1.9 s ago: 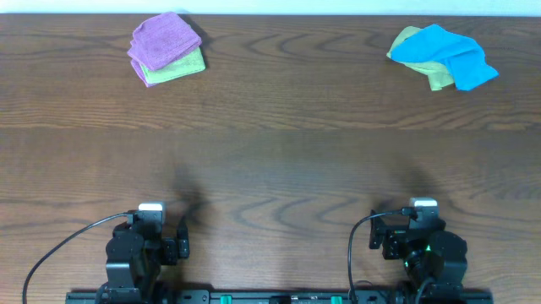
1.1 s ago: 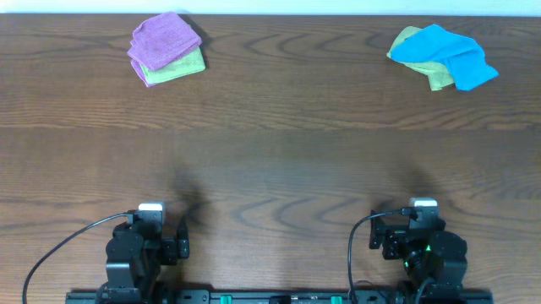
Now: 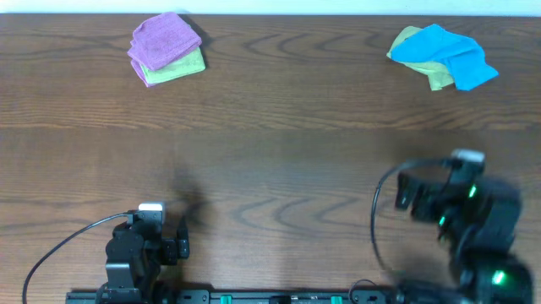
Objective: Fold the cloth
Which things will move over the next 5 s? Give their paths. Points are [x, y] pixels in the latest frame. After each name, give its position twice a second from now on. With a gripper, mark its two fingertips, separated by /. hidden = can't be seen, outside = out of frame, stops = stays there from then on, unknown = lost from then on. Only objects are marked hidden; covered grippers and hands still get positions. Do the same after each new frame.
blue cloth: [448, 55] [448, 55] [448, 55] [448, 55] [447, 55] [448, 51] [457, 51] [397, 87] [370, 165] [355, 215] [329, 156]
robot's right gripper: [403, 169]/[449, 177] [440, 78]/[486, 93] [459, 51]/[500, 68] [457, 44]/[491, 61] [453, 65]/[476, 83] [465, 69]/[465, 69] [494, 20]/[494, 20] [413, 62]/[413, 62] [386, 143]/[386, 143] [371, 193]/[371, 193] [338, 132]/[338, 132]

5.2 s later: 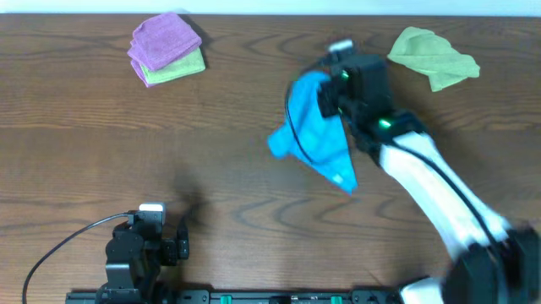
blue cloth: [319, 132] [316, 122] [316, 122] [316, 122] [318, 120] [326, 115] [334, 109] [336, 108] [336, 108] [333, 112] [331, 117]
robot's right gripper: [321, 79]/[338, 74] [332, 92]/[374, 85] [306, 105]/[332, 106] [303, 116]/[317, 119] [313, 110]/[313, 110] [359, 83]/[359, 83] [392, 97]/[433, 103] [330, 134]/[363, 134] [315, 145]/[343, 144] [319, 147]/[336, 147] [333, 158]/[333, 158]

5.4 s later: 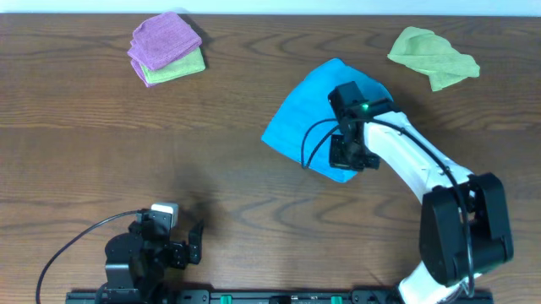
blue cloth: [330, 120] [332, 123] [334, 130] [336, 141] [339, 152] stops
robot's left gripper: [165, 213]/[203, 222] [178, 211]/[211, 214] [193, 209]/[220, 206] [195, 190]/[224, 183] [217, 188]/[247, 186] [226, 167]/[255, 164] [247, 152]/[272, 149] [259, 159]/[283, 158] [264, 162]/[288, 161] [272, 163]/[296, 164] [277, 167]/[298, 167]
robot's right gripper: [349, 166]/[349, 166] [364, 174]/[364, 174] [360, 188]/[360, 188] [361, 207]/[361, 207] [352, 205]/[378, 228] [356, 214]/[375, 234] [354, 215]/[372, 235] [351, 214]/[369, 235] stops

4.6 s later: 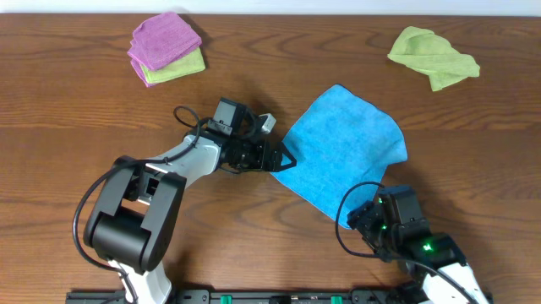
blue cloth: [339, 155] [340, 155] [340, 155] [341, 155] [341, 155] [334, 150] [315, 135] [294, 122] [296, 90] [295, 73] [294, 87]
robot's left gripper: [272, 164]/[296, 164] [278, 167]/[297, 168] [285, 168]/[285, 168] [284, 170]/[285, 170] [285, 171]/[286, 171] [274, 167]/[274, 167] [264, 147]/[264, 147] [246, 101]/[247, 101] [238, 74]/[238, 74] [240, 39]/[240, 39] [240, 63]/[240, 63]
robot's right gripper: [350, 214]/[368, 235] [349, 215]/[368, 235] [348, 214]/[368, 236] [356, 219]/[371, 236] [355, 216]/[368, 230] [361, 218]/[361, 218] [352, 157]/[352, 157] [339, 108]/[339, 108] [352, 56]/[352, 56] [356, 38]/[356, 38] [357, 55]/[357, 55]

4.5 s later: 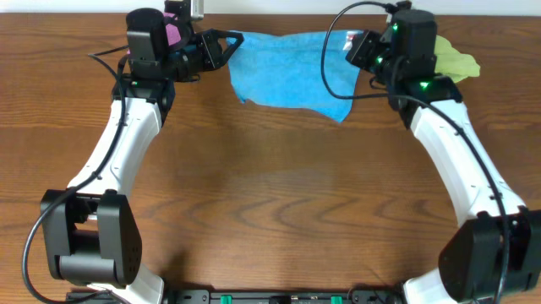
blue cloth: [295, 72] [294, 88] [289, 105] [282, 121] [284, 134] [286, 147] [286, 142] [285, 139] stops
robot's left gripper: [240, 39]/[240, 39] [240, 66]/[240, 66] [236, 119]/[236, 119] [233, 162]/[233, 162] [233, 200]/[233, 200] [235, 185]/[236, 185] [234, 142]/[234, 142] [230, 123]/[230, 123] [231, 119]/[232, 119] [233, 120]/[233, 120] [223, 118]/[231, 116]
robot's right gripper: [357, 36]/[357, 36] [356, 58]/[356, 58] [346, 105]/[346, 105] [341, 143]/[341, 143] [340, 207]/[340, 207] [338, 186]/[338, 186] [340, 151]/[340, 151] [336, 134]/[336, 134] [336, 130]/[336, 130] [337, 128]/[337, 128] [333, 129]/[351, 133]

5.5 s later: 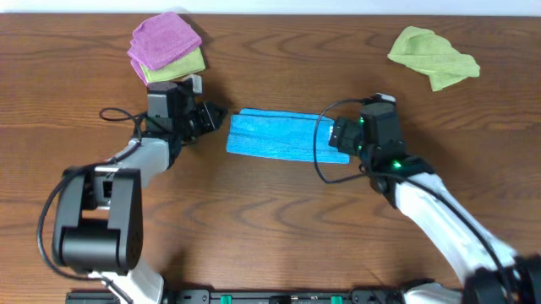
blue cloth: [287, 136] [287, 136] [287, 136] [287, 136] [287, 135] [286, 135] [284, 135] [281, 133] [274, 127] [266, 127] [260, 133]
robot's left gripper: [226, 110]/[226, 109] [244, 123]/[244, 123] [240, 136]/[241, 136] [240, 137]/[240, 137] stops
robot's right gripper: [337, 123]/[370, 132] [337, 136]/[363, 154] [330, 163]/[348, 183] [334, 157]/[349, 176] [332, 138]/[344, 155] [329, 130]/[334, 135] [328, 136]/[328, 136] [318, 122]/[318, 122] [302, 101]/[302, 101] [269, 114]/[269, 114] [254, 118]/[254, 118]

